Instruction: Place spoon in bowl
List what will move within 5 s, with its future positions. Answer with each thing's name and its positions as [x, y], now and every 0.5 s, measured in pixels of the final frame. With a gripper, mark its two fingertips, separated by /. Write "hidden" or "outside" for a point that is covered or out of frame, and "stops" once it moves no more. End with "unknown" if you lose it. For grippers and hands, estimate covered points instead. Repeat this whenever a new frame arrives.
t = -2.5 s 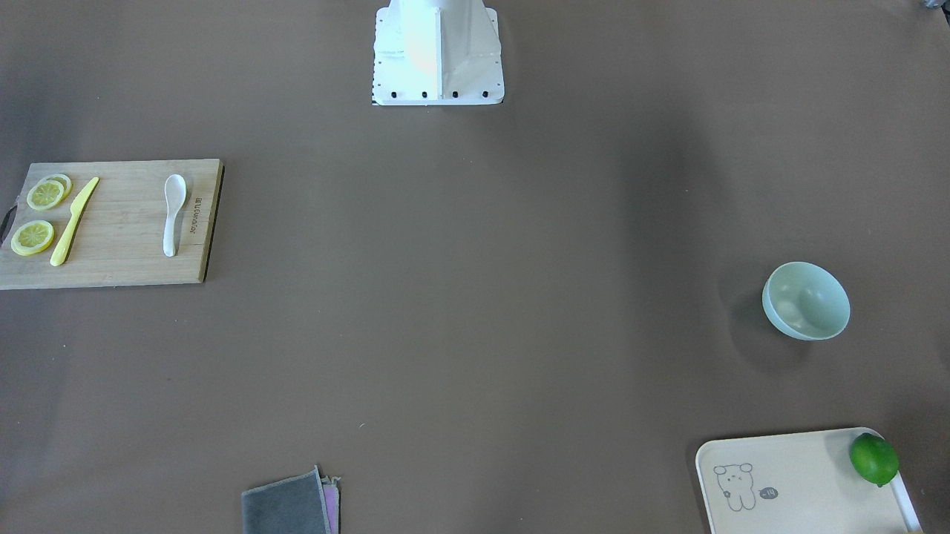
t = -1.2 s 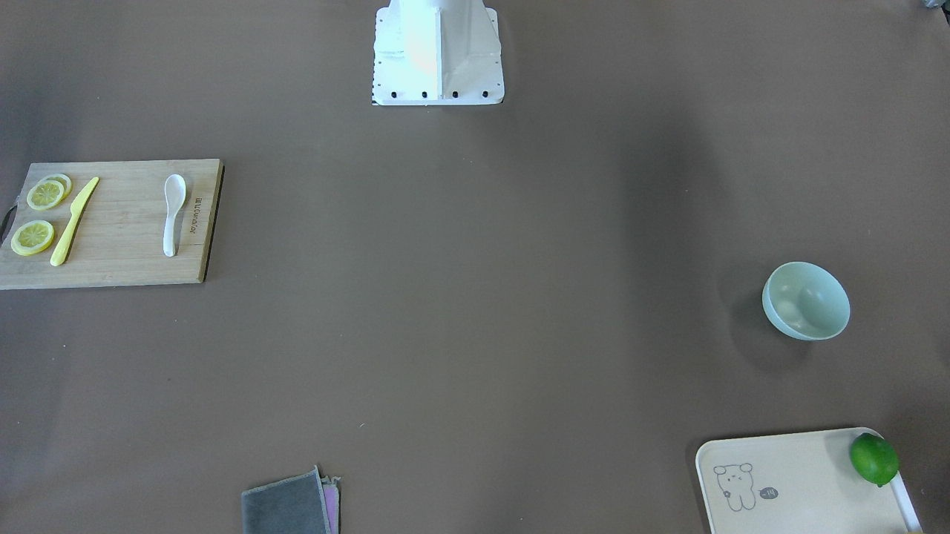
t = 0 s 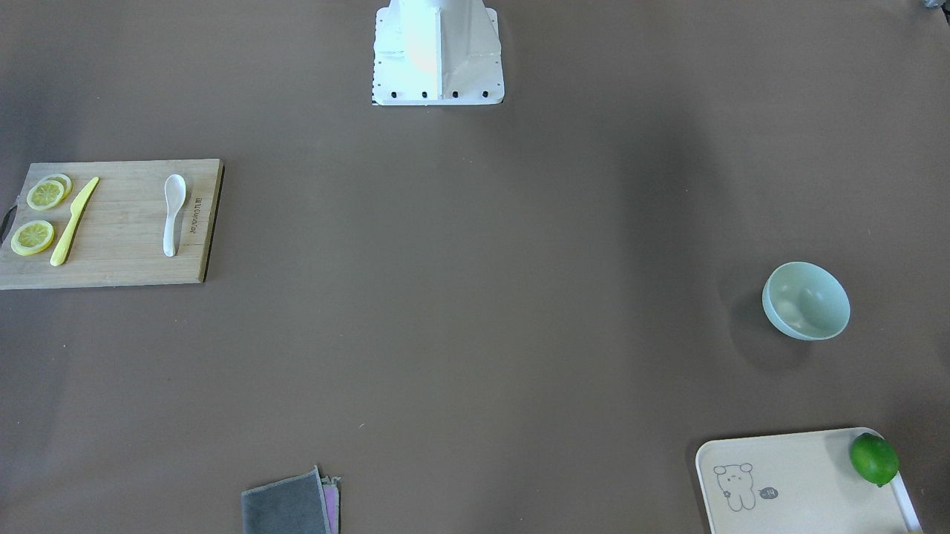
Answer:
pale green bowl: [806, 301] [806, 301] [806, 301] [806, 301] [806, 301] [806, 301] [806, 301] [806, 301] [796, 302] [757, 307] [669, 293]
robot's left gripper: outside outside outside outside outside/[900, 236] [903, 308]/[849, 296] [871, 315]/[819, 305] [864, 312]/[816, 304] [828, 311]/[822, 310] [797, 307]/[794, 307] [675, 308]/[672, 308]

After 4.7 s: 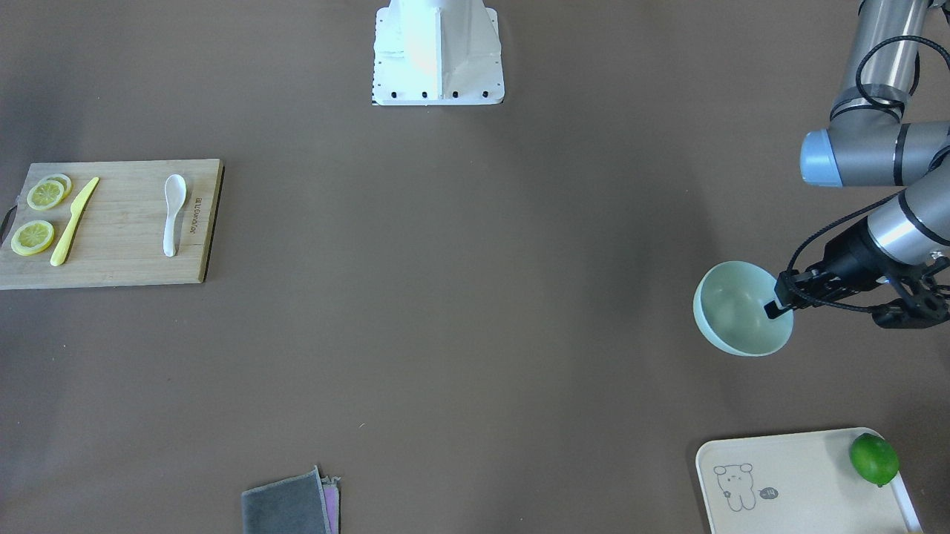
pale green bowl: [742, 309] [622, 283] [501, 257] [442, 246] stops
robot's left gripper: [771, 312]/[768, 312] [604, 299]/[601, 299] [495, 261]/[492, 261] [473, 247]/[470, 247] [477, 253]/[473, 253] [507, 249]/[466, 245] [621, 260]/[569, 253] [649, 262]/[597, 255] stops
robot's right gripper: outside outside outside outside outside outside [14, 178]/outside [118, 204]/[58, 210] [172, 226]/[118, 234] [198, 226]/[145, 232] [198, 225]/[146, 230]

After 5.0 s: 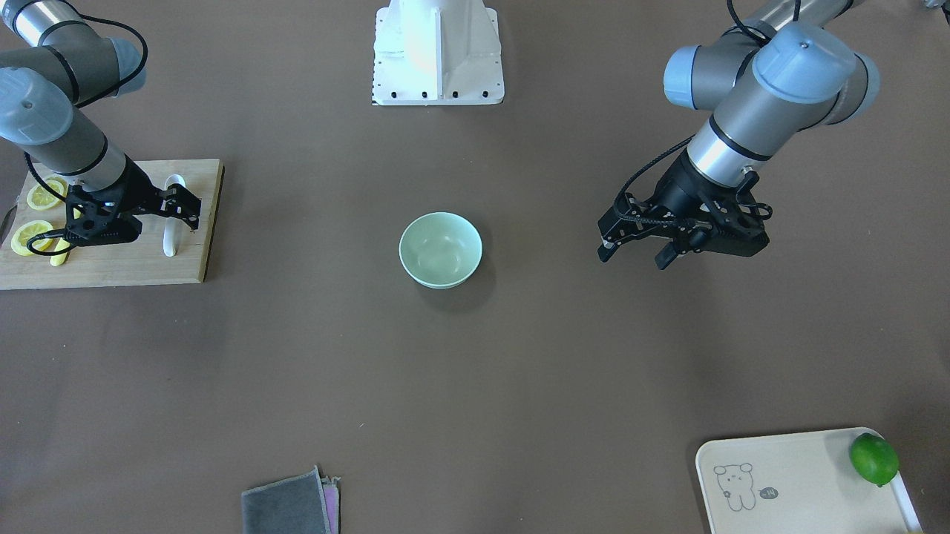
white spoon: [174, 212] [174, 212] [175, 211] [188, 202] [201, 193] [284, 216] [379, 245] [427, 262] [437, 267] stops
robot's left gripper: [656, 265]/[603, 257] [655, 265]/[603, 257] [654, 264]/[602, 257] [653, 264]/[601, 256] [660, 262]/[608, 254] [722, 267]/[670, 254] [764, 266]/[711, 253] [773, 270]/[721, 258] [774, 275]/[722, 264] [776, 278]/[724, 267] [779, 281]/[727, 271]
robot's right gripper: [198, 225]/[146, 230] [198, 226]/[152, 230] [189, 229]/[167, 230] [188, 225]/[179, 226] [202, 208]/[193, 210] [295, 237]/[284, 238] [403, 271]/[393, 271] [438, 278]/[428, 278] [446, 283]/[437, 283] [448, 278]/[438, 278] [457, 274]/[414, 274]

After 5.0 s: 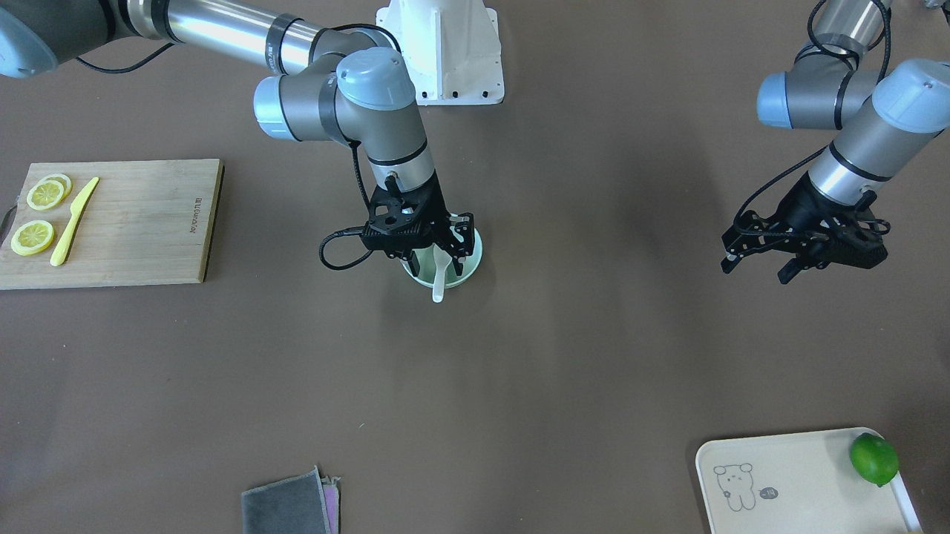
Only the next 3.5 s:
robot's left gripper: [779, 280]/[726, 270] [821, 296]/[764, 286] [863, 296]/[806, 292] outside/[902, 282] outside/[949, 250] outside outside outside
robot's right gripper: [458, 274]/[419, 275] [320, 269]/[257, 278] [63, 289]/outside outside outside outside outside outside

